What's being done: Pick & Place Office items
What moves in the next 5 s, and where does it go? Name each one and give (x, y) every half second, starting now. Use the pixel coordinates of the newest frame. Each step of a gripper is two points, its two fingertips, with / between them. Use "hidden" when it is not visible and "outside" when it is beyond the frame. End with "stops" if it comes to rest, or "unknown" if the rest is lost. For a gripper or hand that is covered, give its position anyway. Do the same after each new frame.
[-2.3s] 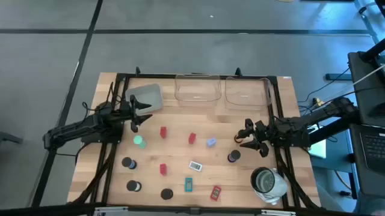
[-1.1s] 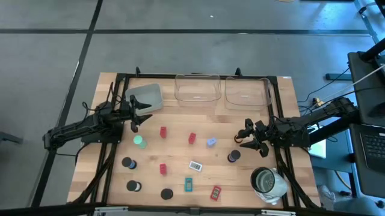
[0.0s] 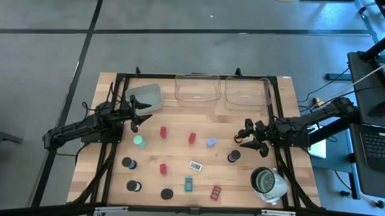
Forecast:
robot's left gripper: (152, 106)/(153, 115) (152, 106)/(153, 115) (152, 106)/(153, 115) (152, 106)/(153, 115) (151, 103)/(153, 112) (148, 98)/(152, 106) (147, 96)/(151, 104) (147, 96)/(151, 103) stops
robot's right gripper: (239, 146)/(236, 138) (239, 146)/(236, 138) (239, 143)/(236, 136) (236, 136)/(235, 130) (236, 132)/(235, 126) (236, 121)/(238, 116) (236, 117)/(240, 110) (240, 120)/(245, 113) (236, 133)/(241, 124) (237, 137)/(241, 125) (239, 140)/(243, 128)

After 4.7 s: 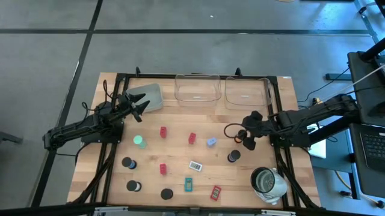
robot's right gripper: (238, 138)/(242, 126) (239, 140)/(243, 128) (240, 138)/(242, 131) (239, 120)/(244, 112) (253, 89)/(260, 85) (249, 84)/(256, 81) (236, 84)/(243, 81) (229, 88)/(235, 84) (230, 87)/(236, 83) (229, 87)/(237, 82) (237, 88)/(246, 82)

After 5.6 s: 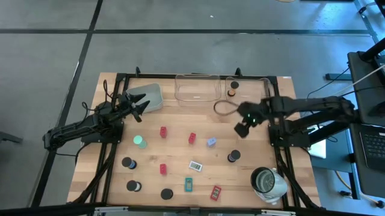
robot's right gripper: (235, 131)/(242, 124) (230, 153)/(235, 144) (233, 161)/(235, 149) (232, 160)/(234, 148) (233, 160)/(236, 153) (228, 152)/(231, 144) (235, 111)/(240, 104) (240, 95)/(246, 90) (238, 97)/(244, 94) (235, 99)/(241, 95) (234, 99)/(242, 94)

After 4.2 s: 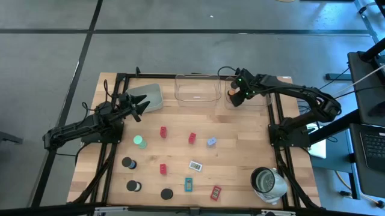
robot's left gripper: (147, 96)/(150, 102) (147, 96)/(150, 102) (147, 96)/(150, 103) (148, 97)/(150, 105) (149, 100)/(151, 108) (151, 104)/(151, 112) (151, 103)/(151, 111) (150, 103)/(151, 111) (150, 103)/(151, 111) (150, 101)/(151, 109) (149, 98)/(151, 105)
robot's right gripper: (237, 99)/(243, 95) (234, 99)/(241, 94) (235, 97)/(243, 92) (231, 88)/(238, 82) (221, 118)/(222, 108) (217, 138)/(216, 125) (215, 148)/(211, 136) (212, 148)/(208, 136) (211, 145)/(210, 139) (208, 135)/(208, 130) (203, 90)/(205, 86)

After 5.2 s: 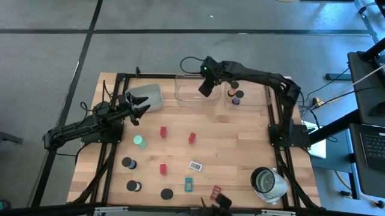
robot's right gripper: (206, 84)/(208, 80) (205, 87)/(208, 84) (204, 90)/(206, 87) (203, 92)/(205, 88) (203, 93)/(205, 89) (203, 95)/(205, 91) (206, 93)/(211, 85) (197, 113)/(198, 104) (193, 146)/(187, 138) (192, 145)/(185, 138) (194, 142)/(187, 135)

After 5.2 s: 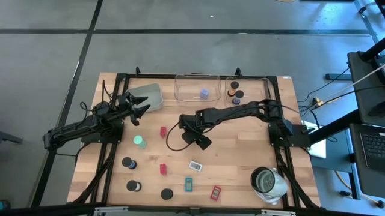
robot's left gripper: (148, 98)/(151, 105) (148, 97)/(150, 104) (145, 93)/(148, 99) (143, 90)/(147, 97) (143, 90)/(147, 97) (143, 90)/(148, 97) (142, 89)/(147, 96) (141, 89)/(146, 96) (145, 91)/(149, 98) (151, 91)/(155, 97) (156, 95)/(160, 102)
robot's right gripper: (193, 142)/(187, 135) (192, 140)/(190, 136) (195, 100)/(196, 95) (201, 89)/(203, 86) (196, 95)/(198, 92) (201, 96)/(203, 93) (201, 98)/(204, 94) (201, 96)/(204, 90) (199, 97)/(202, 88) (194, 113)/(195, 102) (192, 117)/(191, 105)

